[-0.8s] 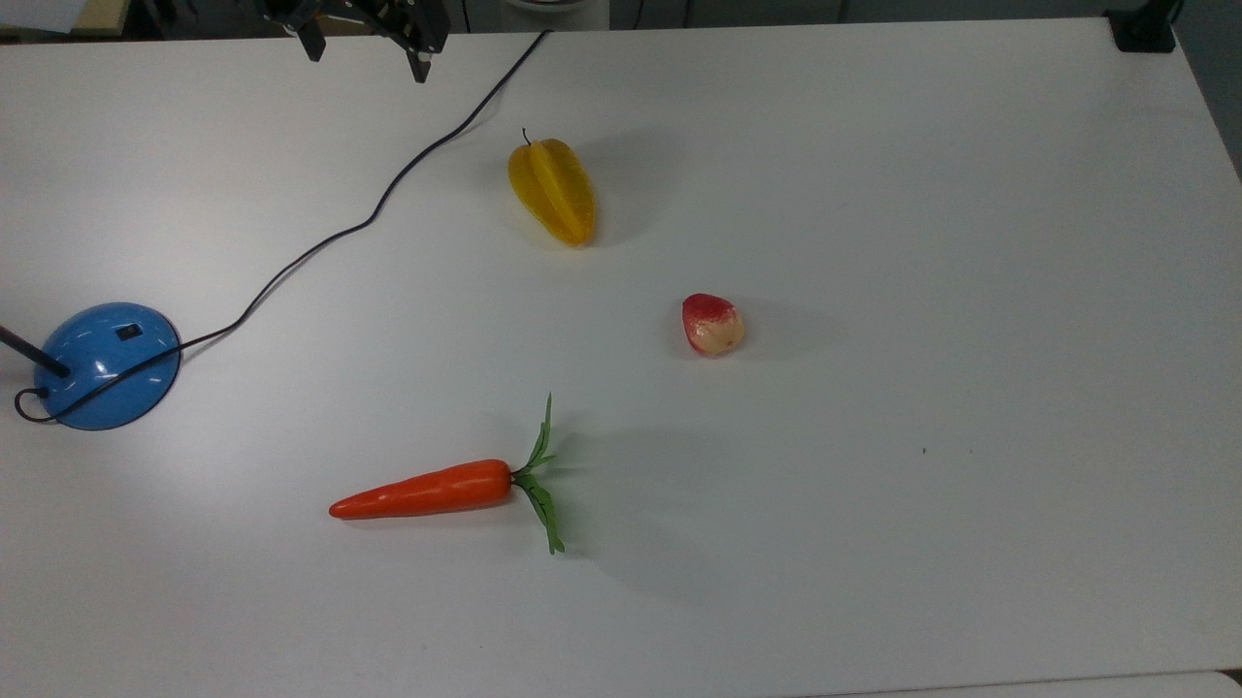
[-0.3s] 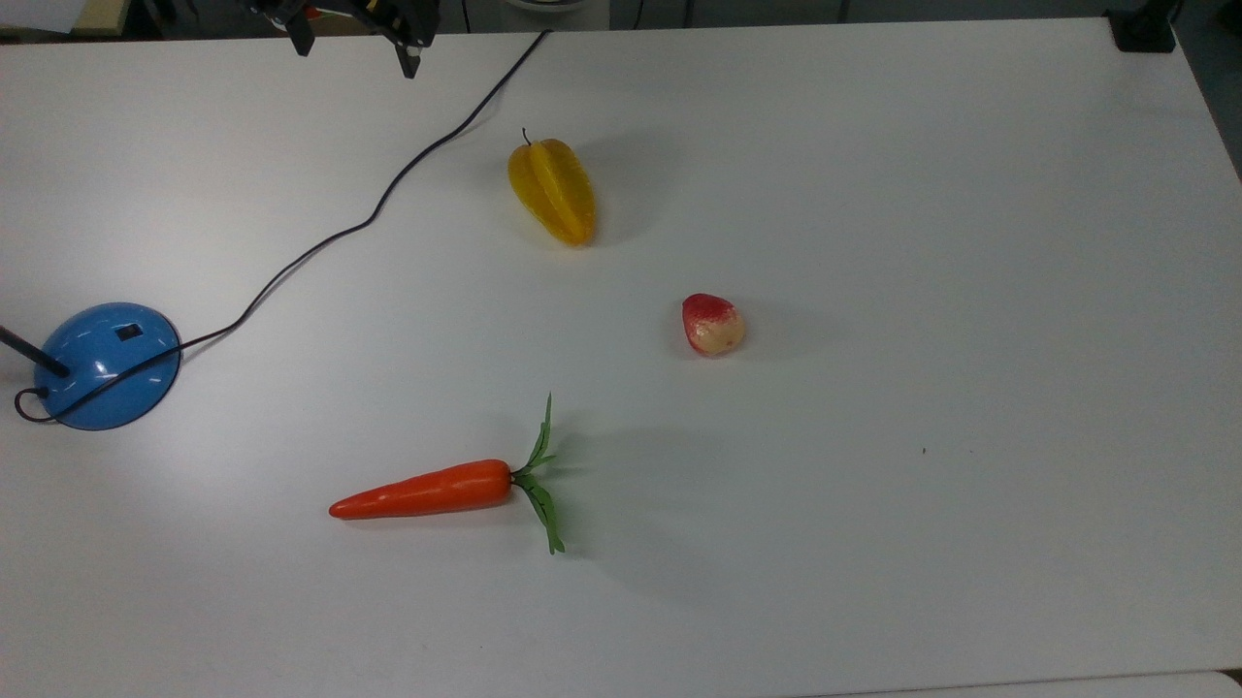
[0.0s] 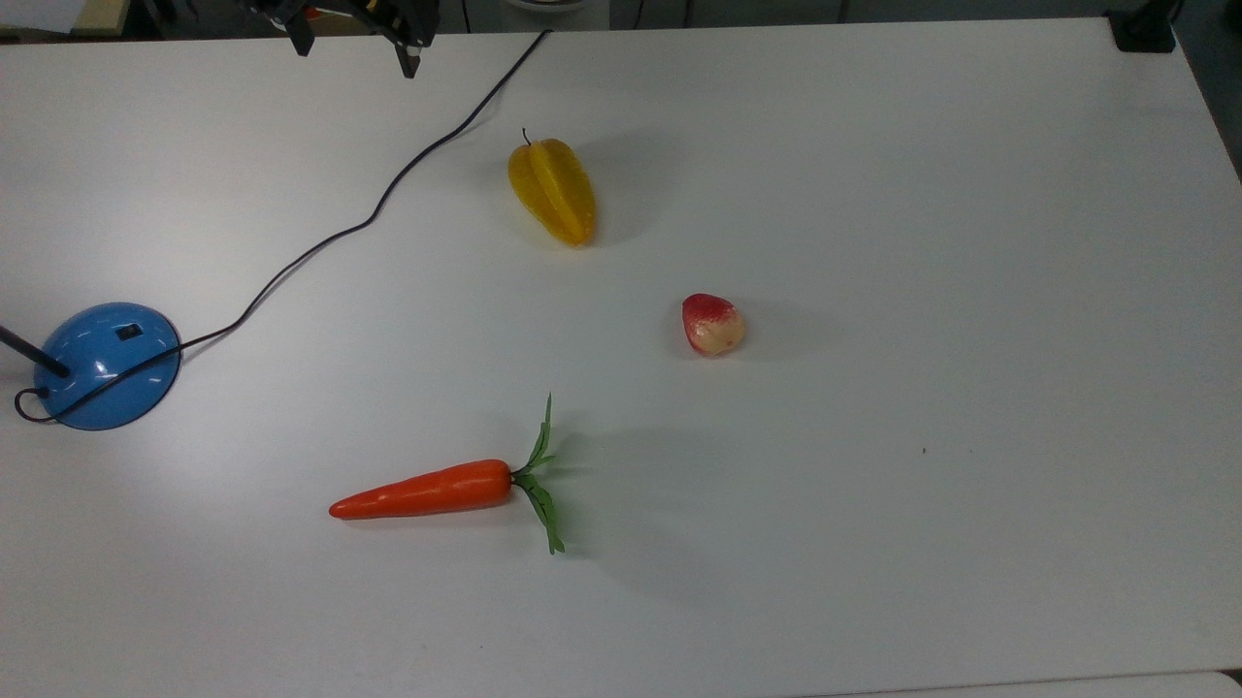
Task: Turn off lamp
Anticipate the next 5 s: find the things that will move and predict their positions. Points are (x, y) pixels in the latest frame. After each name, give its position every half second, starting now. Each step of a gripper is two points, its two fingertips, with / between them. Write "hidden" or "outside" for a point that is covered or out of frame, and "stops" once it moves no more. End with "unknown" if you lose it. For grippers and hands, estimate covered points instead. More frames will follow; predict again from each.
gripper: (308, 53)/(406, 74) (307, 53)/(405, 74) (305, 52)/(403, 71) (303, 44)/(400, 64) (339, 61)/(373, 68) (348, 80)/(349, 80) (230, 161)/(230, 161) (105, 212)/(106, 212) (83, 274)/(84, 275) (104, 303)/(104, 304) (104, 305)/(104, 305)

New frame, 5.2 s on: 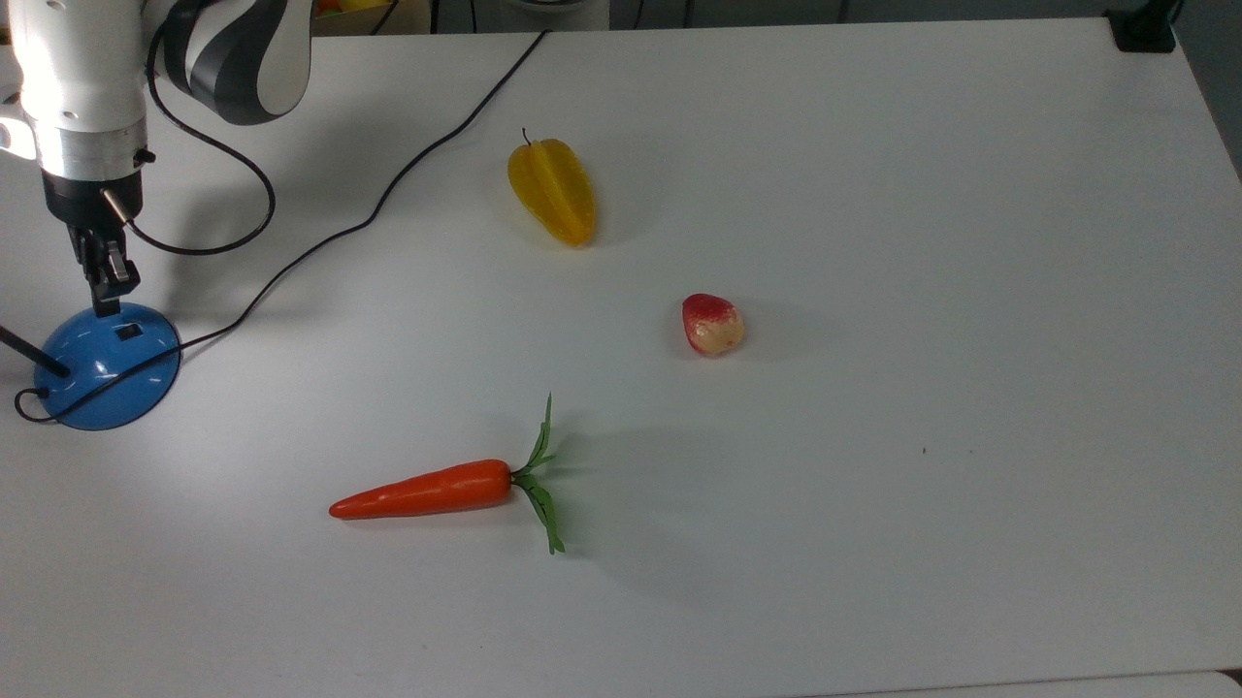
gripper: (106, 311)/(107, 311) (113, 316)/(113, 317) (116, 319)/(116, 320) (118, 324)/(118, 325) (122, 331)/(123, 332) (125, 335)/(126, 336) (128, 335)/(128, 335) (152, 323)/(153, 324) (156, 305)/(156, 305) (279, 202)/(280, 203) (412, 43)/(430, 47)

